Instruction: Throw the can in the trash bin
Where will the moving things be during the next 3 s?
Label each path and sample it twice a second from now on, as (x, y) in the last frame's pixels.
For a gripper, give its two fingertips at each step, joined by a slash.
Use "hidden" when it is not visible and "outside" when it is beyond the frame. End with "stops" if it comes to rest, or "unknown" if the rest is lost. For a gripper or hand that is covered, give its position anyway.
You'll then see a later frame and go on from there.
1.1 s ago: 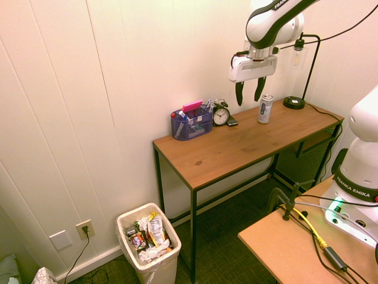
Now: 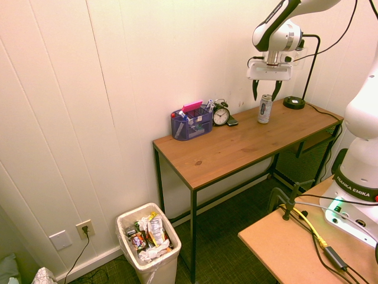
silver beverage can: (265, 109) (265, 108) (264, 108) (263, 109) (263, 110) (220, 125) (173, 139)
robot gripper: (256, 101)/(272, 101) (256, 102)/(272, 102) (256, 103)/(272, 104) (258, 105)/(271, 105) (259, 108)/(270, 106) (215, 124)/(226, 120) (167, 138)/(180, 134)

